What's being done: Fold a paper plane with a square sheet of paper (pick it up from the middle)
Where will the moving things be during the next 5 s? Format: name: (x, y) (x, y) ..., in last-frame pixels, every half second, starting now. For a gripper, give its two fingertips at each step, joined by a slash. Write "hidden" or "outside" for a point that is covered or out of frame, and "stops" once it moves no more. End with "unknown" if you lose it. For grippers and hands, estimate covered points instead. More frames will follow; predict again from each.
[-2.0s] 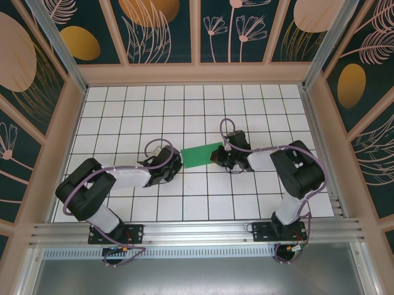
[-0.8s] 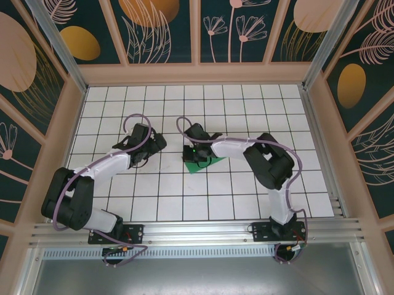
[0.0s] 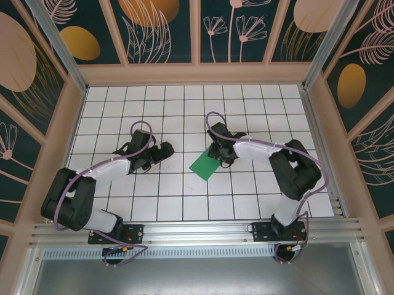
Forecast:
robot's left gripper: (154, 160)/(170, 151) (159, 157)/(175, 148) (162, 161)/(176, 152) (163, 162)/(176, 152) (169, 164)/(178, 157) (181, 172)/(189, 167) (184, 175)/(192, 170) (187, 174)/(195, 168) (188, 174)/(196, 168) stops
robot's right gripper: (214, 153)/(225, 157) (212, 150)/(223, 152) (207, 147)/(218, 147) (195, 155)/(204, 153) (198, 152)/(207, 152) (206, 145)/(214, 147) stops

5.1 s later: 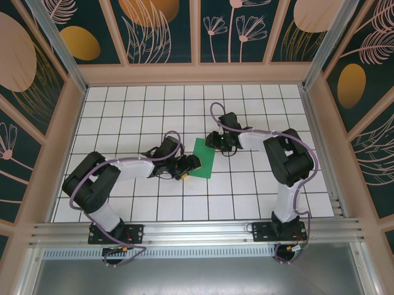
robot's left gripper: (190, 173)/(200, 166) (194, 169)/(201, 164) (199, 165)/(204, 161) (197, 170)/(201, 167) (202, 164)/(207, 160) (202, 163)/(202, 162) stops
robot's right gripper: (208, 144)/(214, 146) (208, 144)/(214, 146) (209, 145)/(214, 146) (209, 145)/(214, 147) (209, 144)/(214, 146) (208, 146)/(213, 148) (204, 158)/(208, 159) (202, 160)/(205, 161) (206, 160)/(206, 160) (209, 159)/(210, 160) (207, 160)/(211, 162)

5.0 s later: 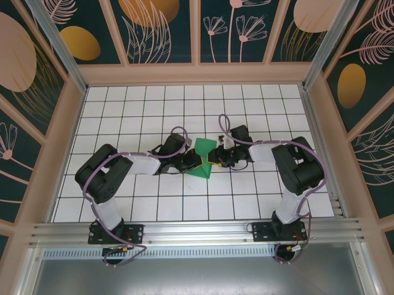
robot's right gripper: (207, 160)/(211, 162) (208, 162)/(209, 162) (210, 162)/(211, 163) (210, 162)/(211, 163) (209, 162)/(210, 163) (208, 162)/(209, 162) (208, 161)/(209, 162) (208, 162)/(209, 162) (207, 160)/(210, 161) (208, 161)/(210, 161) (205, 173)/(207, 173)

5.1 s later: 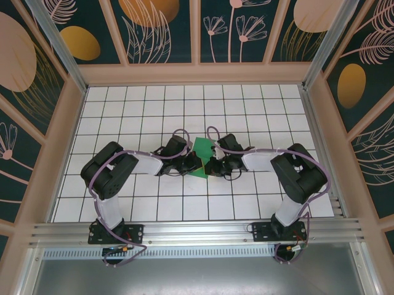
robot's right gripper: (205, 173)/(207, 173) (205, 165)/(210, 166) (209, 164)/(214, 166) (207, 163)/(210, 165) (208, 164)/(209, 165) (208, 164)/(209, 164) (207, 163)/(209, 164) (207, 163)/(208, 163) (210, 159)/(212, 160) (206, 170)/(207, 170) (207, 171)/(207, 171)

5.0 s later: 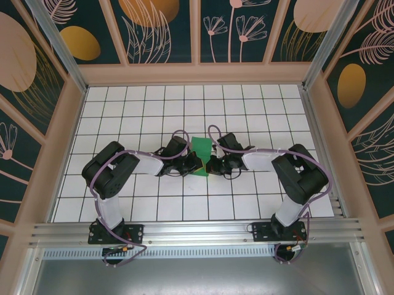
robot's left gripper: (202, 166)/(202, 166) (202, 166)/(202, 166) (202, 166)/(202, 166) (202, 166)/(202, 166) (202, 166)/(202, 166) (202, 166)/(202, 166) (202, 166)/(202, 166) (201, 165)/(201, 165) (193, 158)/(193, 158) (185, 149)/(186, 149) (196, 153)/(197, 153)
robot's right gripper: (207, 171)/(207, 171) (205, 172)/(206, 172) (206, 173)/(206, 173) (206, 175)/(207, 175) (207, 170)/(208, 170) (208, 174)/(208, 174) (206, 173)/(207, 173) (207, 173)/(207, 173) (207, 173)/(207, 173) (207, 173)/(207, 173) (202, 162)/(203, 162)

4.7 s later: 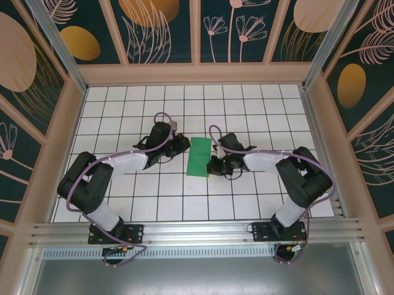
green folded paper sheet: (199, 157) (199, 157) (199, 157) (199, 157) (199, 157) (199, 157) (200, 157) (200, 156) (194, 152) (177, 143) (161, 134)
robot's left gripper: (190, 144)/(190, 144) (197, 159)/(197, 158) (197, 159)/(198, 159) (197, 159)/(197, 159) (197, 158)/(200, 156) (190, 160)/(196, 157) (192, 163)/(198, 159) (197, 161)/(202, 157) (199, 157)/(199, 157) (184, 136)/(184, 136) (169, 134)/(170, 134)
robot's right gripper: (207, 172)/(208, 172) (202, 164)/(202, 164) (202, 167)/(202, 167) (207, 175)/(207, 175) (212, 161)/(217, 162) (206, 154)/(210, 155) (210, 155)/(210, 155) (210, 155)/(210, 155) (213, 141)/(222, 145) (227, 137)/(244, 143) (236, 137)/(252, 147)

